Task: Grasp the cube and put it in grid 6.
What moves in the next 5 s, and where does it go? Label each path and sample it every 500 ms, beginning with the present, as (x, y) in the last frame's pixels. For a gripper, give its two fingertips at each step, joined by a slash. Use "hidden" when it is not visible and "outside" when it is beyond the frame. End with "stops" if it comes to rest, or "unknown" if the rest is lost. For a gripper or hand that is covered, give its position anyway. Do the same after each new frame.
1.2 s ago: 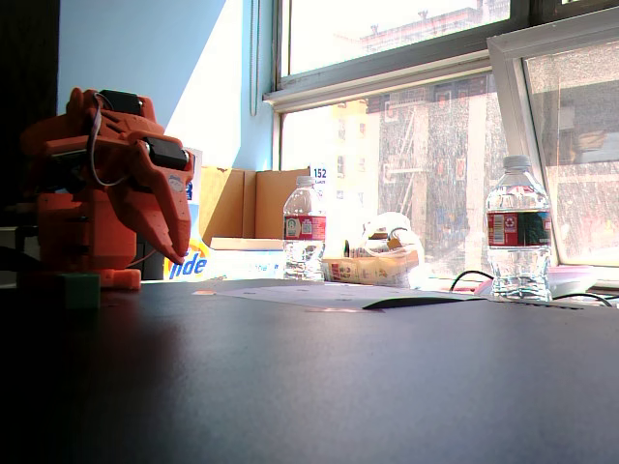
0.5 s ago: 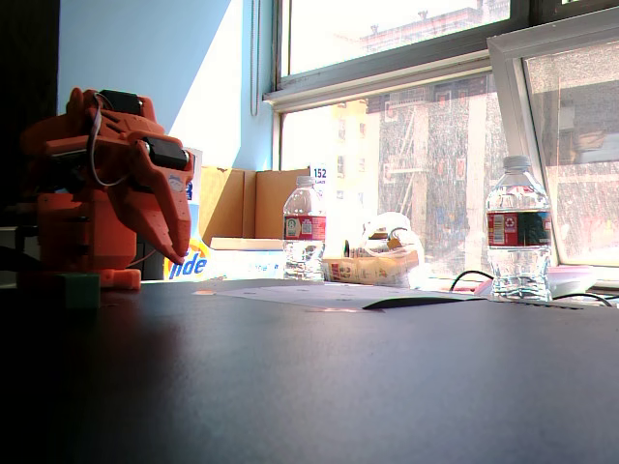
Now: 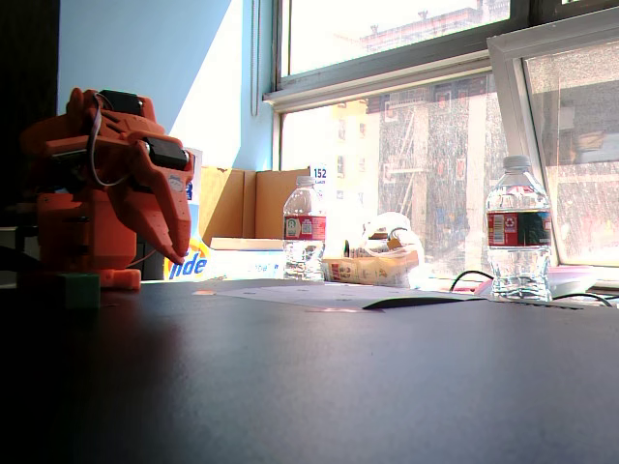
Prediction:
green cube: (78, 291) (78, 291) (78, 291) (78, 291) (78, 291) (78, 291) (78, 291) (78, 291) (81, 287) (86, 277) (91, 266)
orange robot gripper: (181, 264)/(184, 255) (181, 265)/(184, 256) (170, 276)/(177, 267) (154, 266)/(168, 254) (132, 261)/(150, 250) (107, 271)/(128, 264) (83, 275)/(105, 271) (56, 279)/(74, 276) (56, 283)/(69, 283) (66, 274)/(81, 277) (76, 264)/(94, 270)

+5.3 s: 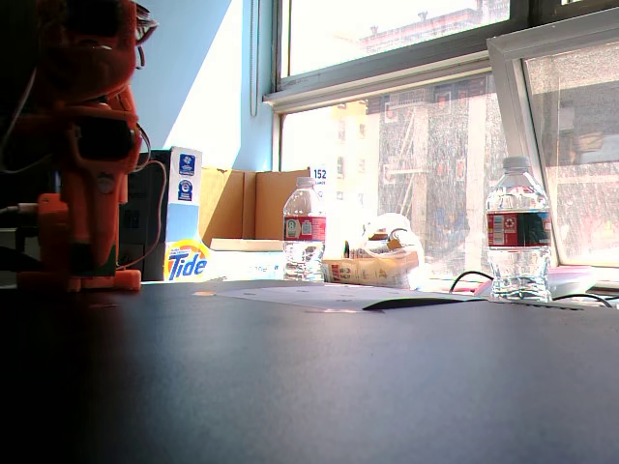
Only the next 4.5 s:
green cube: (95, 260) (193, 230) (268, 228) (294, 245) (298, 261) (298, 271) (286, 284) stops
orange robot gripper: (82, 259)/(102, 266) (176, 227)/(205, 233) (251, 228)/(283, 231) (279, 247)/(311, 249) (283, 263)/(315, 266) (282, 266)/(315, 273) (283, 255)/(332, 261) (259, 188)/(267, 185) (163, 163)/(171, 158) (156, 230)/(162, 223)

